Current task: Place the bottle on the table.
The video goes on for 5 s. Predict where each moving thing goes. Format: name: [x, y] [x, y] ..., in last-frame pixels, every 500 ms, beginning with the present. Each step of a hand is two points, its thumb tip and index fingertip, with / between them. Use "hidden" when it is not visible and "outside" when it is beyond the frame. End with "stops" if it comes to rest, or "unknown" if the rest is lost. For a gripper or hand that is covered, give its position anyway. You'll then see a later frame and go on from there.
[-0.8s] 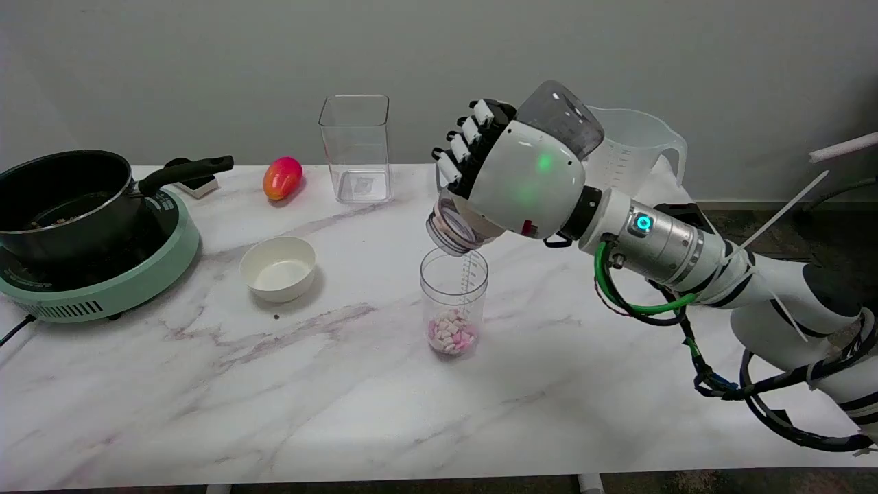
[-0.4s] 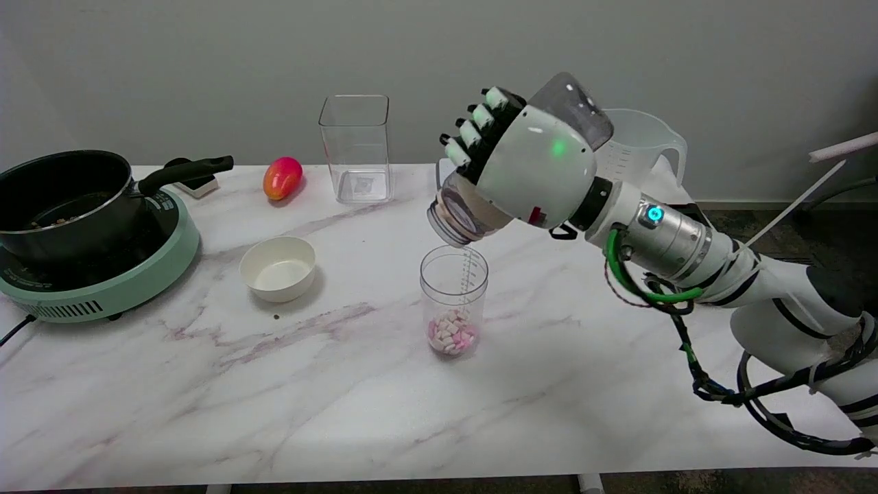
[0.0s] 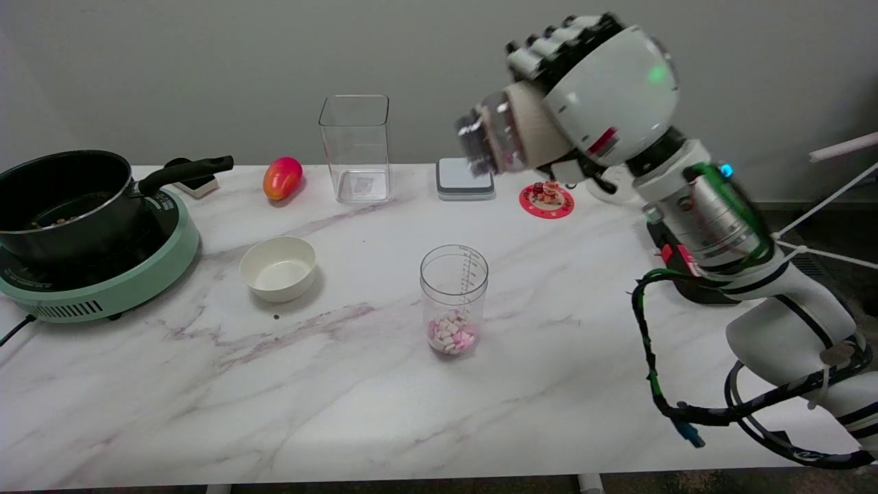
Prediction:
clear bottle with beige sleeve: [557, 117] [632, 119] [620, 172] [590, 188] [572, 197] [554, 207] [557, 215] [561, 222] [563, 227] [568, 228] [574, 228]
white robot hand: [536, 163]/[510, 55] [576, 158]/[608, 71] [572, 192]/[612, 144] [547, 198]/[583, 161] [529, 206]/[565, 170] [511, 215]/[547, 179] [514, 222]/[551, 186] [521, 234]/[562, 183] [524, 244]/[571, 170] [533, 250]/[581, 165] [548, 254]/[593, 169]

